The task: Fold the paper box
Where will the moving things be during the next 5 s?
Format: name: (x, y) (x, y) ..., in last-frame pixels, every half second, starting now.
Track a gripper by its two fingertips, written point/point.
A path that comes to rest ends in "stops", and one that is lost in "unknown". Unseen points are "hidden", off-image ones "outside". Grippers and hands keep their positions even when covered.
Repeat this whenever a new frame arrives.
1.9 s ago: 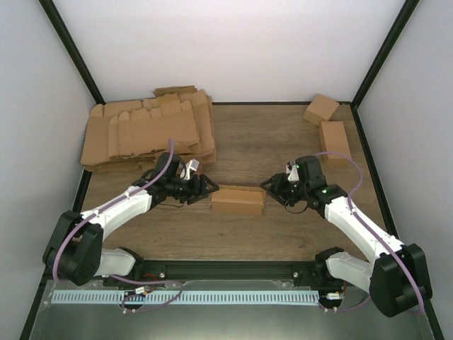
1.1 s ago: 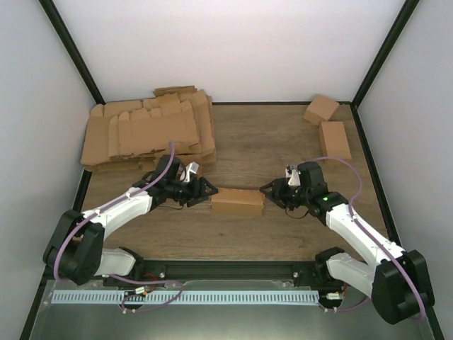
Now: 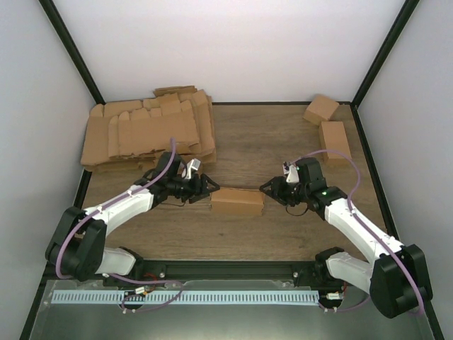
robot's left gripper: (210, 193)/(219, 187) (212, 193)/(219, 188) (212, 193)/(219, 189) (209, 187)/(223, 182) (207, 172)/(222, 174) (211, 169)/(228, 175) (199, 183)/(216, 188) (202, 188)/(219, 193) (203, 189)/(218, 193) (203, 192)/(218, 194) (205, 192)/(219, 195)
robot's right gripper: (261, 188)/(267, 192) (261, 189)/(267, 193) (261, 191)/(267, 194) (260, 188)/(269, 191) (262, 181)/(273, 183) (260, 191)/(270, 191) (262, 193)/(271, 193) (263, 192)/(271, 192) (264, 194)/(269, 194) (265, 195)/(265, 195) (265, 195)/(265, 195)

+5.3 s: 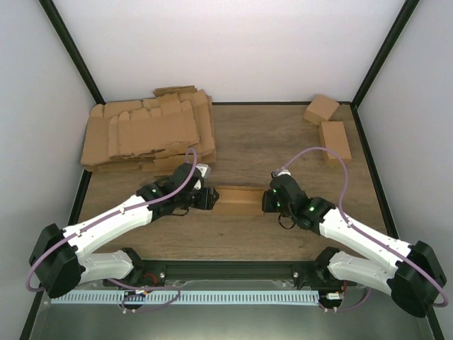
brown cardboard box: (239, 200) (239, 200) (240, 201) (240, 201) (240, 201) (234, 201) (226, 200) stops
robot's left gripper: (205, 193)/(218, 196) (207, 193)/(216, 195) (214, 193)/(215, 193) (214, 193)/(214, 193) (214, 193)/(214, 193) (214, 193)/(214, 193) (198, 188)/(198, 188) (199, 189)/(199, 189) stops
robot's right gripper: (265, 196)/(265, 196) (265, 196)/(266, 196) (266, 197)/(267, 197) (266, 197)/(266, 197) (267, 197)/(267, 197) (265, 198)/(265, 198) (248, 196)/(248, 196) (251, 197)/(252, 197) (248, 198)/(248, 198) (249, 201)/(249, 201) (252, 201)/(252, 201)

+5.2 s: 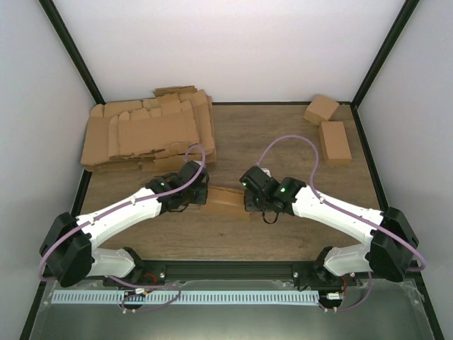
robot's left gripper: (201, 190)/(201, 190) (200, 190)/(201, 190) (201, 191)/(201, 191) (201, 190)/(201, 190) (203, 191)/(203, 191) (204, 192)/(205, 192) (204, 193)/(205, 193) (205, 193)/(205, 193) (205, 194)/(205, 194) (204, 195)/(205, 195) (200, 199)/(209, 200)

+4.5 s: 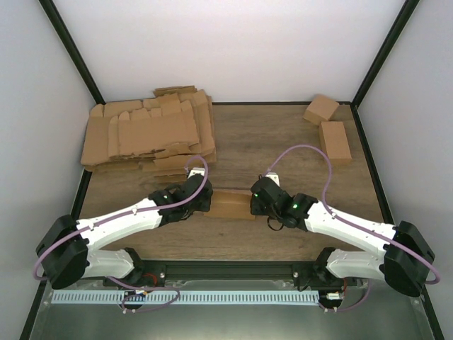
robot's left gripper: (204, 195)/(205, 195) (200, 199)/(209, 200) (199, 196)/(206, 197) (203, 194)/(204, 194) (204, 198)/(204, 198) (198, 201)/(204, 202) (192, 191)/(213, 192) (186, 184)/(205, 178) (191, 192)/(205, 185) (194, 201)/(205, 195) (196, 203)/(204, 197)
robot's right gripper: (255, 201)/(255, 201) (255, 200)/(255, 200) (256, 200)/(256, 200) (255, 200)/(255, 200) (255, 201)/(255, 201) (255, 203)/(265, 203) (254, 189)/(271, 189) (255, 183)/(276, 186) (255, 188)/(272, 194) (256, 199)/(267, 205) (255, 200)/(265, 206)

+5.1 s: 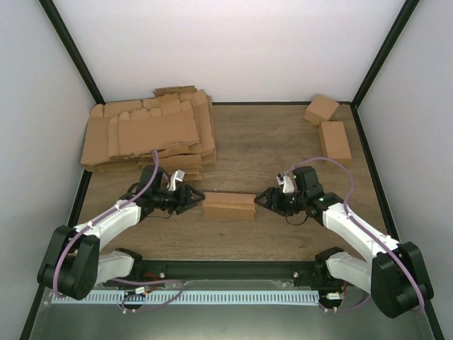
robot's left gripper: (197, 203)/(204, 197) (198, 204)/(205, 198) (194, 200)/(206, 190) (197, 208)/(210, 193) (198, 209)/(205, 196) (201, 208)/(206, 197) (202, 205)/(206, 198) (202, 204)/(205, 199) (201, 205)/(205, 198) (201, 178)/(202, 178) (211, 195)/(211, 195)
robot's right gripper: (255, 200)/(265, 205) (255, 201)/(265, 207) (253, 194)/(270, 200) (252, 193)/(269, 205) (254, 200)/(264, 213) (255, 200)/(261, 208) (255, 200)/(258, 205) (255, 203)/(258, 207) (255, 202)/(260, 208) (258, 187)/(262, 189) (242, 194)/(242, 194)

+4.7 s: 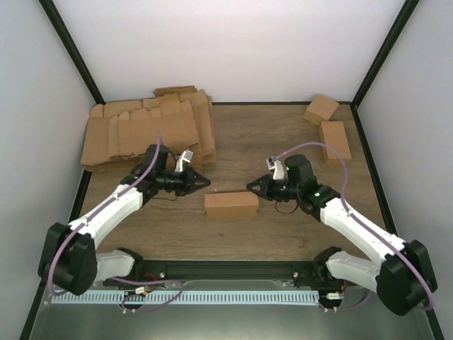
brown cardboard box: (231, 205) (231, 205) (232, 206) (229, 205) (229, 205) (229, 205) (229, 205) (229, 205) (229, 205) (229, 201) (221, 189)
robot's left gripper: (210, 183)/(210, 183) (213, 202)/(213, 202) (215, 202)/(215, 202) (206, 198)/(213, 194) (222, 189)/(240, 204) (225, 193)/(234, 218) (223, 191)/(230, 217) (218, 184)/(226, 209) (221, 192)/(226, 211) (222, 192)/(226, 206) (212, 183)/(218, 198)
robot's right gripper: (247, 187)/(247, 187) (244, 193)/(244, 193) (245, 196)/(245, 196) (249, 181)/(250, 182) (254, 179)/(263, 179) (258, 181)/(274, 179) (259, 182)/(276, 180) (259, 182)/(276, 180) (259, 185)/(276, 183) (259, 185)/(276, 184) (262, 173)/(281, 177)

